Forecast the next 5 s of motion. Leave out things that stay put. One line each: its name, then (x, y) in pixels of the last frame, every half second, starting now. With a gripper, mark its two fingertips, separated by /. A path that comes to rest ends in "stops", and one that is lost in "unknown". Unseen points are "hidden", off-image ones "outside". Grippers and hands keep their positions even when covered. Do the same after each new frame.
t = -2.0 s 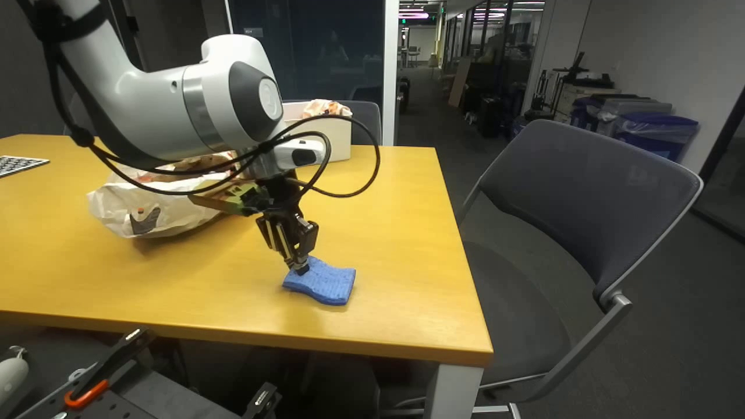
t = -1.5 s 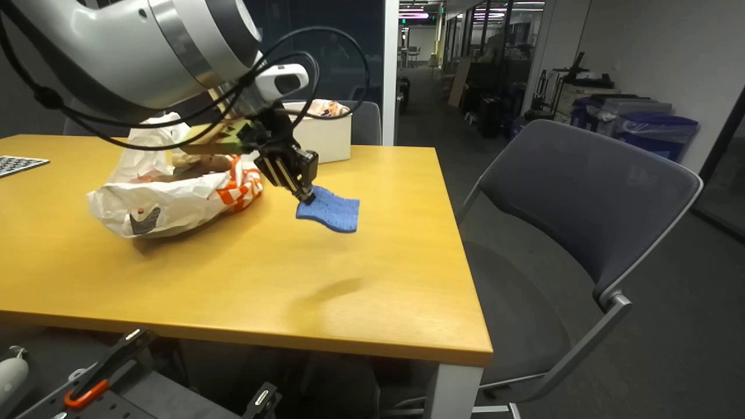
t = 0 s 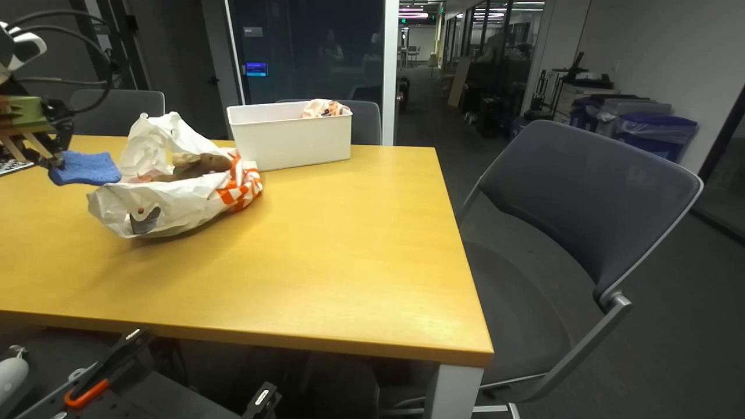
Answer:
blue sponge: (84, 169) (66, 199) (93, 145) hidden hidden hidden hidden hidden hidden hidden hidden
gripper: (60, 166)/(52, 168) (33, 205)/(25, 207) (80, 138)/(74, 140) (107, 156)/(98, 160) (145, 141)/(109, 155) (147, 122)/(88, 132) (162, 135)/(101, 137) (204, 159)/(154, 155) (204, 180)/(158, 176) (200, 193)/(156, 191) (209, 194)/(165, 197)

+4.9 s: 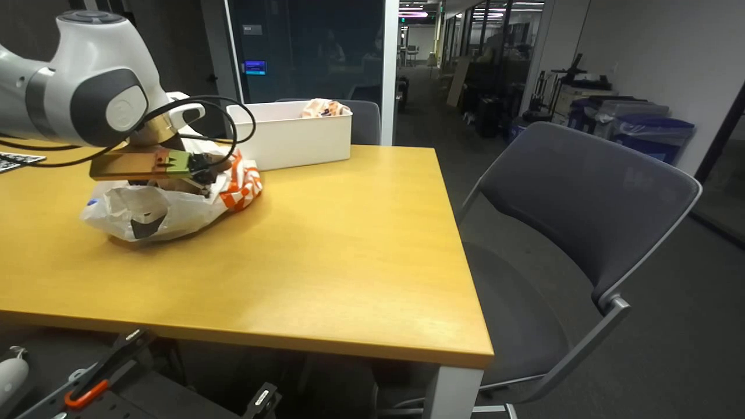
white and orange plastic bag: (171, 190) (171, 190) (171, 190) (171, 190) (172, 190) (174, 189) (176, 186) (183, 181) (189, 179) (192, 182) (196, 185)
brown plush toy: (187, 178) (187, 178) (187, 178) (187, 178) hidden hidden hidden hidden hidden (203, 158) (204, 161)
gripper: (206, 194)/(161, 196) (212, 191)/(168, 194) (204, 178)/(160, 182) (236, 180)/(195, 184) (229, 194)/(200, 197) (221, 194)/(216, 195) (226, 187)/(220, 188) (234, 155)/(227, 156) (229, 116)/(222, 118) (223, 105)/(213, 107) (226, 174)/(190, 176)

